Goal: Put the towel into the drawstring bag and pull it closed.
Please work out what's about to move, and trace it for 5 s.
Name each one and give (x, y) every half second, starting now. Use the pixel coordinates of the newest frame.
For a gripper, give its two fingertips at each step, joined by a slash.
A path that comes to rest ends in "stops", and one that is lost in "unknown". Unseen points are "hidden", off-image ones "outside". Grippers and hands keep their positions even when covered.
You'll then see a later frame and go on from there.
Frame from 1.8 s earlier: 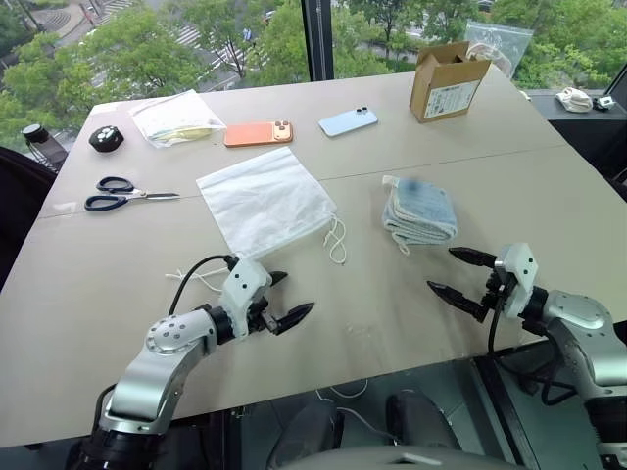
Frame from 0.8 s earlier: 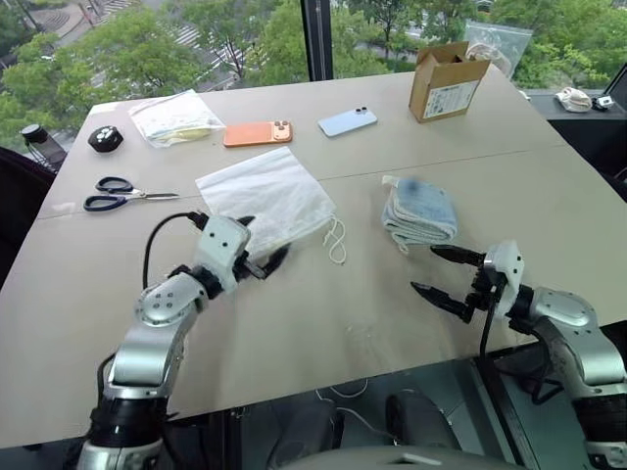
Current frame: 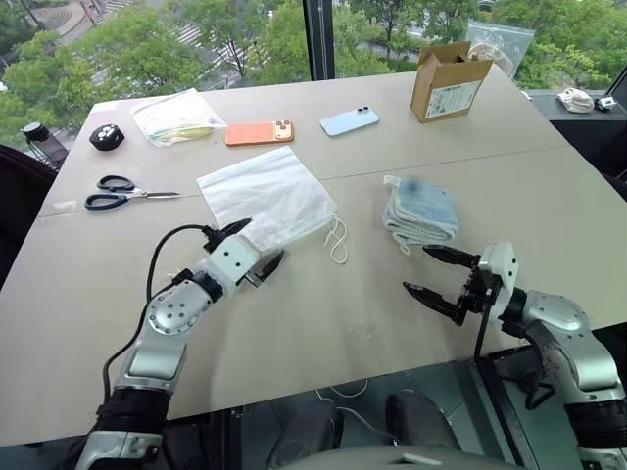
white drawstring bag: (266, 202) (266, 202) (265, 197) (265, 191) (265, 186) (281, 180) (299, 176) (302, 178) (303, 179) (315, 177) (321, 180)
light blue towel: (420, 212) (420, 212) (420, 212) (420, 212) (420, 212) (420, 212) (411, 209) (402, 206) (398, 205) (370, 228) (348, 235)
left gripper: (252, 218)/(285, 250) (251, 216)/(284, 247) (241, 212)/(276, 240) (235, 201)/(268, 232) (245, 199)/(264, 220) (264, 188)/(269, 196) (281, 167)/(284, 171) (286, 166)/(288, 170) (291, 169)/(293, 174) (308, 173)/(310, 177) (315, 181)/(317, 185)
right gripper: (422, 247)/(403, 282) (423, 247)/(403, 282) (424, 247)/(403, 282) (424, 246)/(403, 280) (424, 244)/(401, 278) (437, 209)/(408, 241) (427, 200)/(401, 225) (412, 203)/(400, 217) (408, 208)/(401, 215) (386, 229)/(382, 235) (372, 232)/(363, 245)

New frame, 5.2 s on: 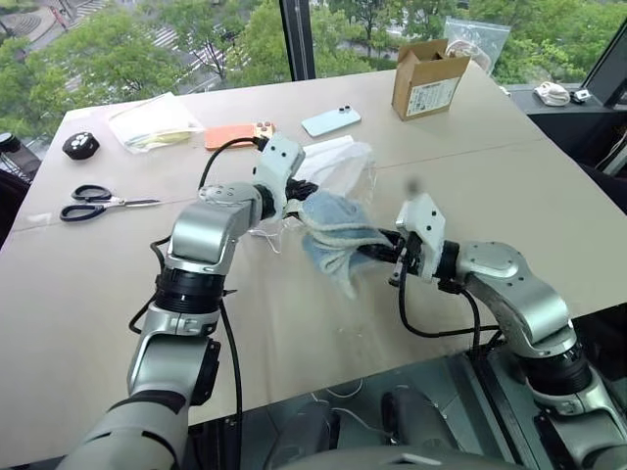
white drawstring bag: (323, 182) (331, 187) (324, 192) (332, 191) (341, 190) (345, 193) (333, 211) (320, 202) (318, 179) (332, 193) (344, 205)
light blue towel: (340, 235) (342, 223) (359, 201) (366, 194) (371, 190) (374, 190) (360, 205) (346, 204) (340, 186) (349, 193) (357, 199)
left gripper: (317, 185)/(318, 189) (320, 192)/(321, 196) (329, 199)/(330, 204) (339, 202)/(340, 207) (348, 206)/(349, 210) (355, 208)/(357, 212) (357, 204)/(359, 207) (364, 197)/(366, 200) (357, 191)/(359, 195) (350, 187)/(352, 191) (345, 184)/(346, 188)
right gripper: (367, 231)/(357, 248) (365, 215)/(356, 232) (375, 201)/(370, 209) (381, 195)/(376, 201) (384, 192)/(379, 198) (383, 193)/(378, 199) (353, 211)/(349, 218) (334, 211)/(330, 218) (349, 191)/(340, 203) (380, 200)/(362, 219) (426, 202)/(398, 226)

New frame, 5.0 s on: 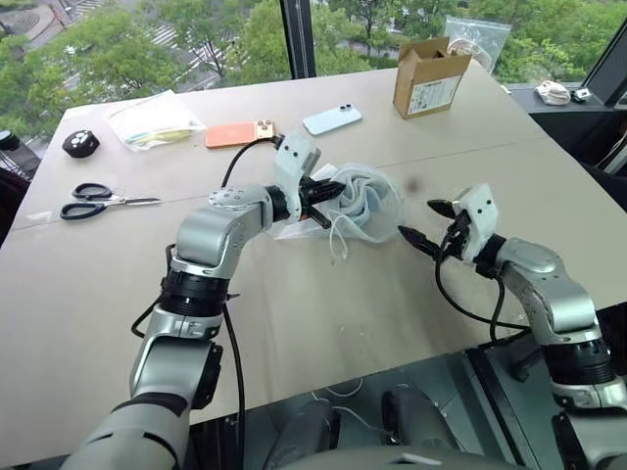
white drawstring bag: (344, 205) (339, 204) (336, 204) (328, 206) (331, 207) (331, 208) (331, 208) (341, 181) (354, 137) (349, 162) (348, 188)
light blue towel: (357, 199) (354, 197) (350, 198) (346, 200) (350, 203) (351, 204) (350, 204) (350, 183) (348, 148) (347, 168) (346, 193)
left gripper: (345, 184)/(346, 188) (346, 186)/(347, 190) (344, 187)/(345, 190) (323, 159)/(335, 166) (330, 227)/(342, 240) (344, 246)/(358, 258) (335, 247)/(340, 252) (258, 165)/(261, 168) (154, 41)/(158, 43) (142, 84)/(146, 86) (140, 111)/(144, 114)
right gripper: (426, 202)/(398, 226) (408, 159)/(393, 189) (413, 164)/(408, 173) (414, 162)/(411, 166) (407, 162)/(404, 167) (405, 163)/(401, 167) (406, 162)/(403, 167) (447, 144)/(443, 148) (502, 117)/(498, 119) (524, 123)/(520, 126) (512, 134)/(508, 137)

